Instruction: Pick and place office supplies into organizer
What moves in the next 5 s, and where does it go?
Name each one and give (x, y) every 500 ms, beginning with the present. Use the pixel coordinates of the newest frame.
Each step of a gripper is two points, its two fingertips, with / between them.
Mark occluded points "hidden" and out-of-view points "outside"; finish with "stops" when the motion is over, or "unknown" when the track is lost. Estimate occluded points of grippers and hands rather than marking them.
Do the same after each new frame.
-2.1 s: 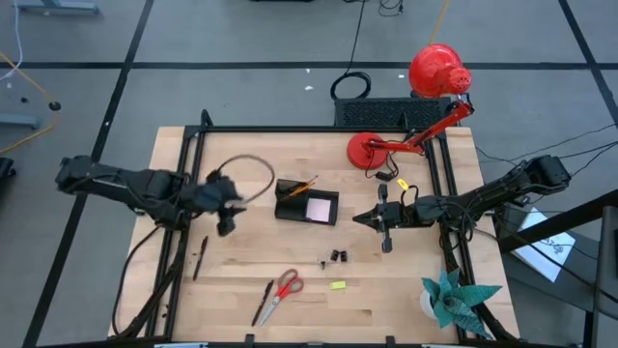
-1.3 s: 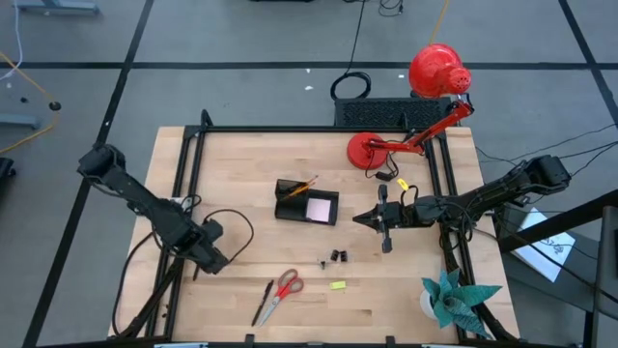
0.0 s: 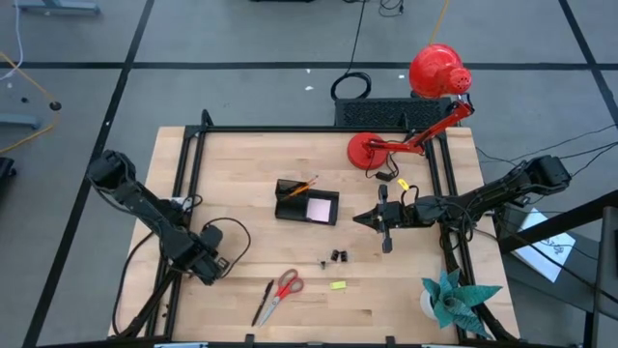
black pen: (200, 258) hidden (262, 222) (279, 194) (283, 181) (290, 185) stops
robot's left gripper: (208, 254)/(210, 255) (238, 248)/(239, 250) (271, 214)/(272, 217) (286, 185)/(287, 188) (285, 175)/(286, 177) (294, 178)/(294, 181) (296, 183)/(296, 186) (297, 187)/(297, 189) (297, 190)/(297, 193) (297, 188)/(297, 195) (270, 193)/(271, 196)

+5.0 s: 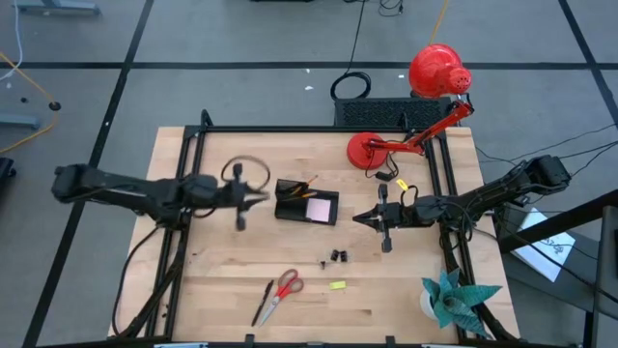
black pen: (263, 303) (263, 303) (263, 303) (263, 303) (263, 303) (263, 303) (263, 303) (263, 303) (262, 301) (267, 286) (280, 247)
robot's left gripper: (270, 193)/(271, 196) (259, 237)/(259, 238) (262, 239)/(262, 239) (266, 233)/(266, 233) (265, 245)/(265, 247) (262, 271)/(263, 280) (263, 288)/(268, 299) (264, 287)/(271, 297) (260, 287)/(264, 292) (266, 284)/(267, 286) (281, 243)/(281, 244)
robot's right gripper: (353, 218)/(353, 218) (353, 219)/(353, 218) (353, 219)/(353, 219) (353, 228)/(353, 227) (346, 241)/(345, 230) (350, 227)/(349, 220) (351, 219)/(350, 215) stops

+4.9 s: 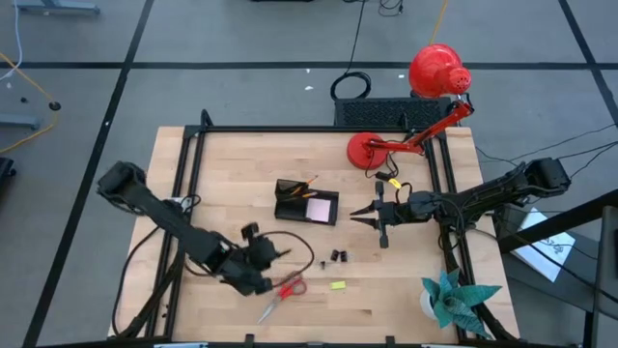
black pen: (274, 259) (301, 200) (300, 190) (298, 188) (295, 190) stops
robot's left gripper: (280, 256)/(280, 256) (299, 207)/(299, 207) (297, 184)/(297, 184) (300, 183)/(300, 184) (300, 186)/(300, 186) (301, 182)/(301, 190) (281, 181)/(280, 190) (268, 228)/(268, 229) (264, 216)/(264, 217) stops
robot's right gripper: (350, 217)/(350, 214) (350, 217)/(350, 214) (350, 218)/(350, 216) (350, 217)/(350, 215) (350, 217)/(350, 215) (350, 218)/(350, 215) (350, 218)/(350, 216) (351, 219)/(350, 217) (347, 238)/(346, 234) (346, 250)/(347, 238) (353, 256)/(355, 249)

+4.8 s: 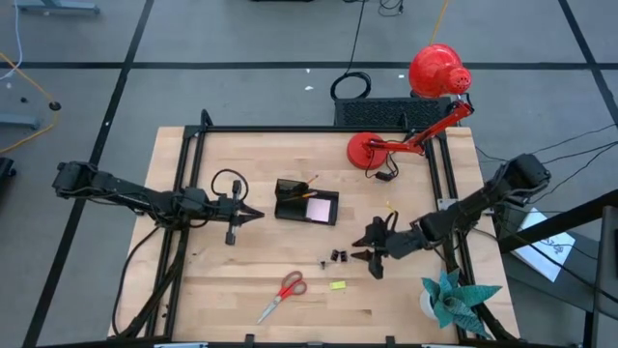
black binder clip: (344, 256) (344, 256) (344, 256) (344, 256) (344, 256) (344, 256) (344, 255) (335, 249) (318, 239) (299, 228) (291, 219)
robot's right gripper: (351, 255)/(352, 246) (353, 254)/(355, 248) (350, 256)/(353, 250) (349, 256)/(352, 250) (347, 258)/(350, 252) (343, 254)/(346, 249) (345, 254)/(346, 252) (341, 249)/(341, 249) (321, 241)/(321, 241) (302, 229)/(302, 229) (290, 222)/(290, 222)

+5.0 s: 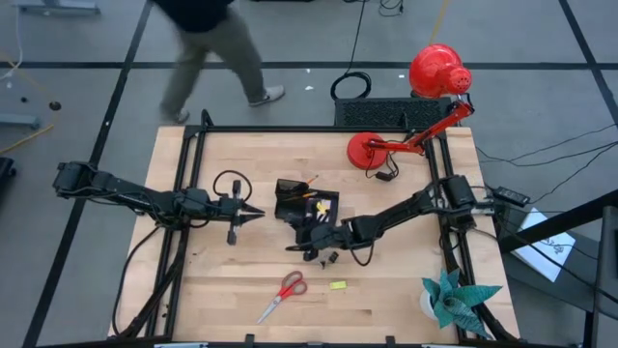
black binder clip: (291, 219) (294, 212) (295, 211) stops
robot's right gripper: (290, 222)/(290, 222) (291, 215)/(291, 215) (294, 213)/(294, 213) (296, 212)/(296, 212) (295, 215)/(295, 209) (298, 226)/(298, 219) (328, 256)/(324, 251) (331, 255)/(328, 251) (332, 255)/(329, 251) (331, 257)/(328, 252) (330, 260)/(329, 259)

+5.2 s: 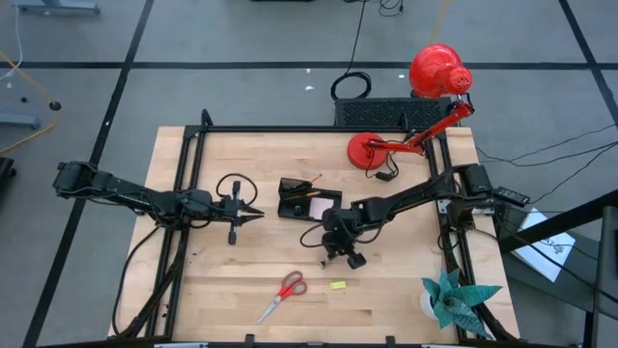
black binder clip: (331, 255) (308, 234) (292, 224) (287, 215) (291, 211) stops
robot's left gripper: (265, 214)/(264, 216) (265, 213)/(264, 215) (265, 213)/(265, 215) (265, 212)/(265, 215) (265, 212)/(265, 215) (265, 212)/(265, 215) (265, 212)/(265, 215) (265, 213)/(265, 215) (264, 217)/(264, 219) (272, 236)/(271, 238) (305, 253)/(305, 256)
robot's right gripper: (329, 257)/(329, 256) (310, 232)/(310, 232) (293, 221)/(293, 221) (285, 215)/(285, 215) (290, 212)/(290, 212) (290, 214)/(290, 214) (290, 215)/(291, 210) (291, 220)/(292, 214) (309, 252)/(309, 247) (326, 244)/(326, 244) (356, 220)/(356, 220)

